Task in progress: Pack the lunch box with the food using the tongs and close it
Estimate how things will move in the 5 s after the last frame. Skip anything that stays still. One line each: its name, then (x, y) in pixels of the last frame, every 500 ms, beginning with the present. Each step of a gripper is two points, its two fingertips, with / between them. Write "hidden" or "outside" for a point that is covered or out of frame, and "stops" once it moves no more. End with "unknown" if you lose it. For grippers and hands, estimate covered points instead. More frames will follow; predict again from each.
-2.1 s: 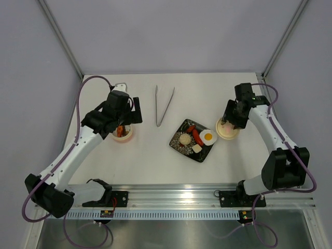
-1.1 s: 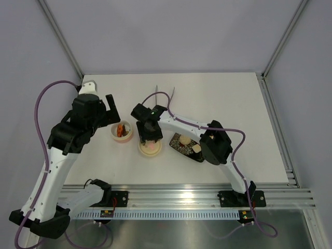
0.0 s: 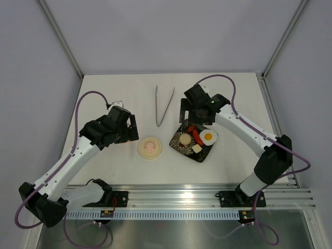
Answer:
cream lid with pink handle: (150, 148) (150, 148) (150, 148) (151, 148) (151, 147) (149, 139) (132, 126) (122, 130) (121, 130) (122, 129) (124, 128)
robot's left gripper: (116, 139)/(135, 135) (135, 145)/(152, 146) (143, 148)/(158, 149) (144, 150)/(158, 150) (146, 149)/(156, 149) (142, 144)/(152, 145) (125, 126)/(135, 125) (116, 130)/(126, 128) (115, 130)/(125, 127) (116, 131)/(125, 128) (119, 130)/(128, 127)
robot's right gripper: (182, 121)/(201, 123) (201, 125)/(219, 129) (200, 127)/(218, 130) (199, 127)/(217, 131) (198, 128)/(216, 132) (198, 129)/(216, 133) (199, 129)/(217, 133) (199, 131)/(217, 135) stops

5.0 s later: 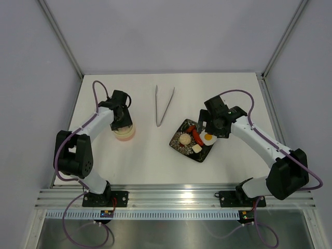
cream lid with pink handle: (124, 128) (132, 128) (134, 131) (134, 132) (134, 132) (134, 133) (133, 133) (133, 133) (134, 132) (136, 131) (141, 133)
round pink lunch box: (125, 130) (132, 130) (134, 133) (134, 134) (134, 134) (134, 135) (134, 135) (134, 135) (135, 134) (136, 134) (141, 135)
robot's left gripper: (120, 130)/(129, 127) (127, 129)/(137, 127) (128, 132)/(138, 130) (127, 129)/(139, 126) (126, 134)/(139, 132) (128, 134)/(138, 132) (128, 136)/(137, 134) (129, 136)/(138, 134) (129, 135)/(139, 133) (131, 133)/(141, 132) (132, 134)/(147, 136)

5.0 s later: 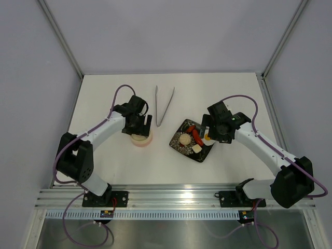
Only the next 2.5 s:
robot's left gripper: (132, 134)/(147, 136) (135, 130)/(141, 130) (136, 134)/(145, 134) (134, 124)/(145, 124) (126, 124)/(144, 125) (116, 125)/(136, 125)
robot's right gripper: (202, 137)/(219, 141) (201, 137)/(219, 141) (201, 137)/(219, 141) (201, 136)/(219, 140) (211, 130)/(230, 135) (224, 135)/(242, 143)

